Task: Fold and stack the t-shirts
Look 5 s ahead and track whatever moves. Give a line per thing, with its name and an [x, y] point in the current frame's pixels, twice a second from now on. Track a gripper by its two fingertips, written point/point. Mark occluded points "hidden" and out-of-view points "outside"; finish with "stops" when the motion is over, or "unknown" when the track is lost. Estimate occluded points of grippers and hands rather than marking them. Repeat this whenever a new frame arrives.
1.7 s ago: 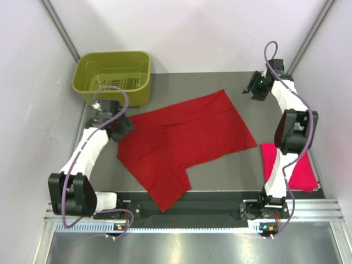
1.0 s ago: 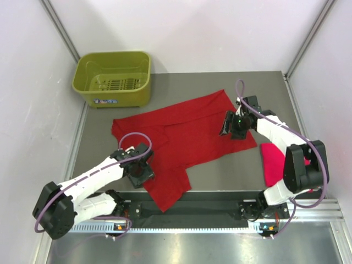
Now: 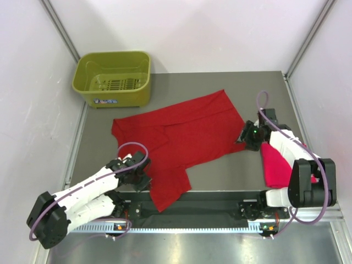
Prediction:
dark red t-shirt: [179, 140] [179, 140] [179, 139] [178, 136] [177, 131] [177, 128] [176, 127] stops
robot's left gripper: [150, 187]/[150, 187] [153, 178]/[153, 178] [150, 176]/[150, 176] [144, 164]/[144, 164] [137, 148]/[137, 148] [134, 141]/[134, 141] [133, 138]/[133, 138] [130, 136]/[130, 136] [121, 137]/[127, 131] [126, 141]/[135, 134] [126, 139]/[135, 133]
robot's right gripper: [236, 143]/[244, 147] [248, 147]/[253, 152] [250, 144]/[251, 146] [251, 135]/[251, 135] [243, 117]/[243, 117] [237, 111]/[237, 111] [236, 111]/[236, 111] [233, 109]/[233, 109] [233, 100]/[239, 103] [197, 116]/[203, 119] [170, 128]/[176, 131]

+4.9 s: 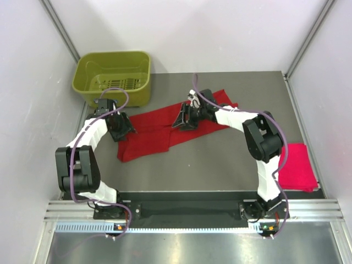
robot's left gripper: [126, 139]/[136, 133] [127, 140]/[134, 136] [131, 137]/[133, 136] [131, 134]/[132, 133] [131, 135]/[133, 133] [132, 135]/[133, 134] [132, 133]/[132, 133] [131, 133]/[131, 133] [123, 133]/[129, 128] [131, 140]/[135, 137] [134, 155]/[134, 154]
robot's right gripper: [173, 127]/[179, 130] [168, 132]/[173, 134] [163, 132]/[165, 133] [165, 133]/[167, 134] [166, 133]/[169, 134] [167, 136]/[171, 137] [167, 133]/[167, 133] [168, 127]/[168, 127] [177, 123]/[182, 125] [224, 113]/[229, 116] [231, 120]/[235, 122]

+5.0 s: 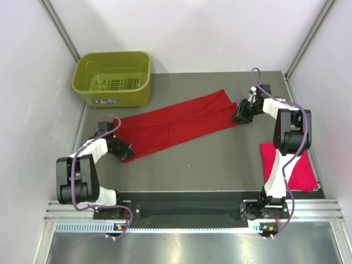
dark red t-shirt: [177, 125] [177, 125] [177, 125] [178, 125] [187, 131] [188, 137] [191, 146] [194, 150] stops
robot's left gripper: [134, 155]/[134, 154] [123, 160]/[128, 151] [126, 166]/[132, 154] [123, 151]/[129, 143] [129, 143]/[135, 136] [123, 146]/[130, 138] [119, 146]/[127, 138] [120, 151]/[129, 142] [126, 156]/[134, 146] [125, 151]/[132, 141] [128, 145]/[132, 139]
robot's right gripper: [231, 120]/[235, 122] [236, 118]/[244, 124] [236, 120]/[241, 126] [241, 122]/[241, 122] [252, 145]/[252, 145] [244, 164]/[244, 164] [237, 184]/[237, 184] [225, 173]/[235, 174] [180, 114]/[189, 114] [167, 114]/[174, 113] [167, 120]/[168, 120]

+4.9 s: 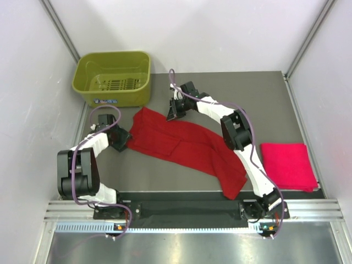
dark red t-shirt: [194, 150] [200, 148] [210, 143] [212, 137] [210, 131] [210, 130] [210, 130] [210, 130] [210, 130] [209, 130] [201, 133]
olive green plastic basket: [112, 79] [112, 79] [111, 81] [105, 87] stops
robot's left gripper: [127, 146]/[132, 139] [145, 136]/[145, 136] [165, 112]/[165, 112] [172, 92]/[172, 92] [174, 83]/[174, 83] [170, 83]/[177, 80] [189, 112]/[198, 110] [189, 153]/[198, 149] [194, 167]/[199, 164] [198, 167]/[198, 167] [182, 170]/[182, 170]
robot's right gripper: [166, 121]/[167, 121] [188, 120]/[188, 120] [210, 111]/[210, 111] [213, 103]/[213, 103] [216, 96]/[216, 96] [228, 96]/[235, 99] [237, 120]/[247, 124] [232, 137]/[242, 140] [232, 140]/[242, 143] [232, 143]/[241, 145] [227, 155]/[236, 158]

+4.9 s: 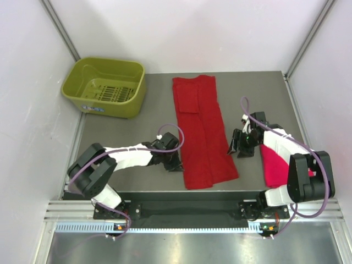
dark red t-shirt: [202, 133] [196, 138] [196, 138] [196, 138] [195, 134] [194, 131] stops
robot's left gripper: [183, 170]/[183, 170] [164, 174]/[172, 173] [167, 116]/[180, 114] [165, 103]/[176, 101] [176, 91]/[176, 91] [172, 88]/[179, 84] [168, 90]/[177, 88] [163, 147]/[172, 145] [162, 172]/[169, 168] [163, 180]/[169, 177] [165, 182]/[170, 179]
robot's right gripper: [228, 154]/[237, 157] [219, 162]/[228, 164] [214, 109]/[222, 113] [212, 99]/[216, 102] [213, 94]/[214, 94] [214, 87]/[216, 90] [237, 101]/[244, 105] [221, 160]/[229, 163] [215, 174]/[221, 176] stops

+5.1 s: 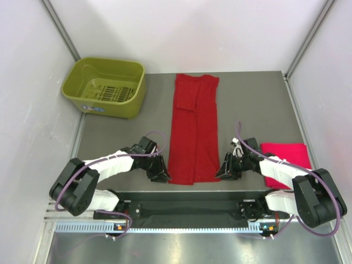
dark red t-shirt: [194, 130] [194, 126] [195, 114] [195, 109] stops
robot's left gripper: [166, 181]/[171, 179] [175, 168]/[175, 168] [175, 129]/[175, 129] [175, 112]/[175, 112] [175, 110]/[176, 109] [167, 109]/[171, 107] [185, 124]/[187, 123] [183, 124]/[185, 123] [181, 126]/[184, 125] [180, 133]/[183, 132] [173, 139]/[176, 138]
robot's right gripper: [216, 176]/[219, 178] [218, 171]/[218, 171] [215, 132]/[215, 132] [215, 116]/[215, 116] [215, 114]/[216, 114] [223, 105]/[225, 107] [195, 115]/[196, 116] [188, 108]/[189, 109] [202, 106]/[204, 108] [205, 132]/[206, 133] [216, 135]/[219, 137]

